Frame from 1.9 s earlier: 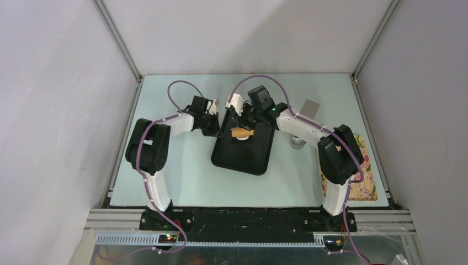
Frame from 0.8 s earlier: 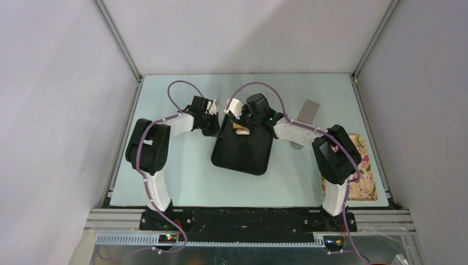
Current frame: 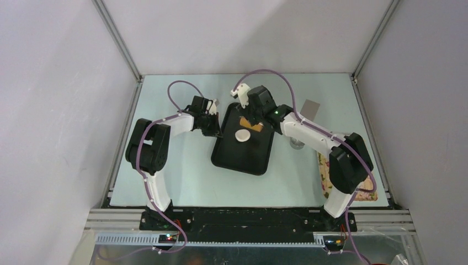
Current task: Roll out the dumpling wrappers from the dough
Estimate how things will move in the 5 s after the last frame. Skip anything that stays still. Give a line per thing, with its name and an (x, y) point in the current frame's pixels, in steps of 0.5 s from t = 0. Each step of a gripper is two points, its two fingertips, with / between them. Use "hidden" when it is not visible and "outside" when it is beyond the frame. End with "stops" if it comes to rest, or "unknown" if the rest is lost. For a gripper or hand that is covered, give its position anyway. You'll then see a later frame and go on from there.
wooden dough roller: (252, 124) (246, 125) (240, 124) (245, 131) (247, 136) (247, 138) (248, 141) (250, 148) (251, 149) (250, 138) (249, 141)
robot's right gripper: (247, 117)/(251, 113) (246, 125)/(249, 120) (235, 113)/(236, 108) (244, 130)/(245, 125) (244, 133)/(245, 127) (247, 139)/(247, 133) (247, 141)/(247, 135) (248, 144)/(248, 138) (254, 154)/(254, 148) (247, 132)/(249, 127) (246, 133)/(248, 128)

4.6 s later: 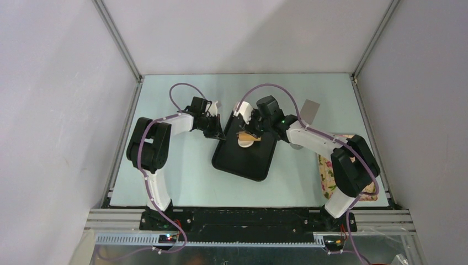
wooden dough roller: (249, 135) (249, 143) (249, 151) (249, 135) (247, 134) (245, 136) (245, 138) (245, 145) (248, 155) (247, 138) (246, 137)
robot's right gripper: (246, 132)/(248, 127) (246, 134)/(248, 129) (246, 147)/(248, 142) (248, 132)/(250, 127) (243, 131)/(245, 126) (241, 130)/(243, 125) (242, 137)/(243, 132) (242, 143)/(244, 138) (247, 153)/(248, 148) (244, 129)/(247, 125) (243, 132)/(246, 127)

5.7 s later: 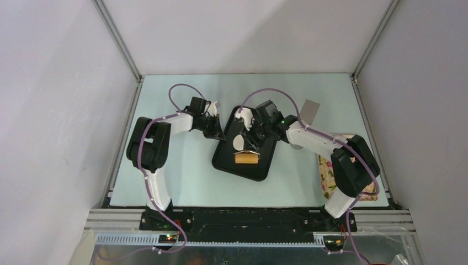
wooden dough roller: (247, 154) (247, 130) (247, 135) (246, 142) (248, 153) (247, 149) (244, 140) (242, 134) (249, 132) (253, 129) (244, 134)
robot's right gripper: (244, 148)/(246, 144) (245, 124)/(248, 120) (244, 130)/(246, 126) (243, 139)/(245, 134) (244, 147)/(246, 143) (250, 134)/(253, 130) (236, 125)/(241, 124) (244, 125)/(249, 125) (247, 124)/(252, 124) (263, 121)/(268, 120) (235, 119)/(240, 118)

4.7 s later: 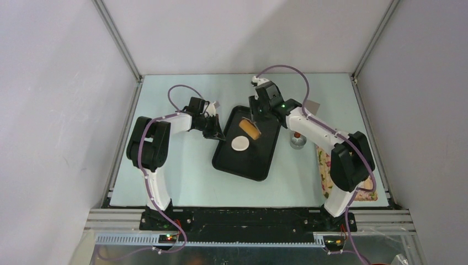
wooden dough roller: (251, 127) (237, 140) (251, 133) (253, 133) (245, 139) (243, 142) (240, 150) (241, 134) (247, 137) (247, 145) (249, 147)
robot's right gripper: (251, 117)/(256, 116) (234, 131)/(239, 131) (251, 123)/(256, 123) (261, 122)/(265, 121) (244, 129)/(248, 126) (241, 133)/(245, 131) (239, 140)/(243, 138) (240, 128)/(243, 126) (244, 124)/(247, 121) (245, 138)/(247, 135) (246, 136)/(248, 133)

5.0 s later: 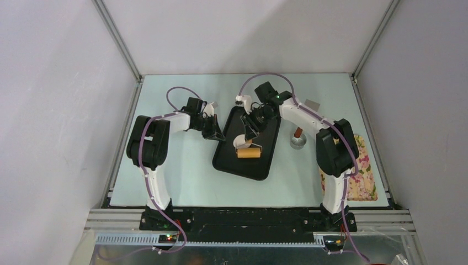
wooden dough roller: (249, 149) (246, 137) (245, 133) (245, 136) (244, 139) (247, 136) (245, 148) (247, 152) (247, 143) (248, 144) (249, 148)
white dough disc: (242, 142) (242, 143) (242, 143) (241, 144) (241, 145) (246, 148) (246, 147) (246, 147) (246, 147) (245, 149) (245, 151)
robot's right gripper: (246, 139)/(249, 136) (241, 118)/(244, 115) (243, 129)/(245, 125) (243, 131)/(245, 128) (243, 134)/(245, 130) (245, 128)/(248, 125) (244, 142)/(247, 139) (244, 150)/(246, 146) (242, 125)/(244, 120) (246, 141)/(247, 136) (246, 147)/(247, 141)

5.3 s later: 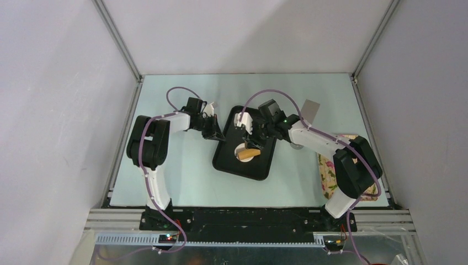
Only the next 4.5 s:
wooden dough roller: (249, 150) (249, 154) (253, 160) (246, 153) (248, 142) (254, 125) (249, 133) (243, 154) (253, 154) (260, 137)
white dough disc: (244, 152) (244, 154) (244, 151) (244, 153) (243, 153) (242, 151) (242, 150) (242, 151) (242, 147) (247, 139)
robot's right gripper: (246, 148)/(247, 143) (247, 151)/(248, 146) (250, 152)/(252, 147) (242, 140)/(244, 136) (243, 135)/(246, 132) (257, 118)/(261, 115) (239, 124)/(240, 119) (241, 153)/(240, 147) (245, 152)/(247, 147) (260, 126)/(263, 121)

